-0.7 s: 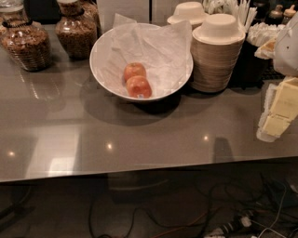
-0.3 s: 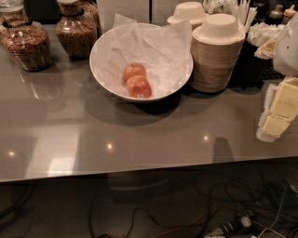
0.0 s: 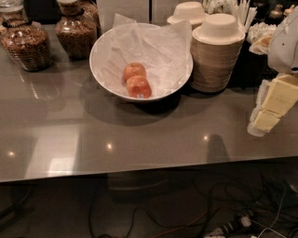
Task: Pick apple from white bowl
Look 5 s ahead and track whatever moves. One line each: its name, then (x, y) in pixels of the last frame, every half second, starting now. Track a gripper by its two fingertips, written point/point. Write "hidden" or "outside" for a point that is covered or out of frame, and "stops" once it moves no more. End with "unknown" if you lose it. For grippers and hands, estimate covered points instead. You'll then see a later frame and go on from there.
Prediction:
robot gripper with yellow fingers: (255, 133)/(250, 50) (220, 117)/(227, 37) (189, 104)/(202, 32) (166, 93)/(181, 30) (155, 85)/(168, 28) (144, 83)/(160, 34) (134, 81)/(152, 41) (136, 78)/(146, 60) (135, 87)/(146, 70) (133, 95)/(145, 76) (132, 95)/(143, 78)

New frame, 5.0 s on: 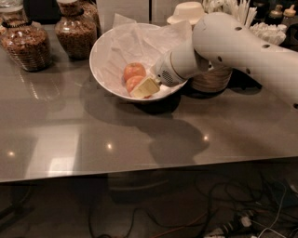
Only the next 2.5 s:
red apple with sticker: (139, 87) (139, 87) (138, 86) (138, 83) (139, 72) (140, 63)
red apple: (135, 73) (135, 73) (136, 71) (140, 70) (145, 73) (146, 75)
robot gripper with yellow fingers: (132, 95)/(143, 78) (131, 95)/(141, 77) (132, 95)/(141, 76) (133, 94)/(142, 73) (135, 85)/(145, 63) (136, 77)/(147, 54)

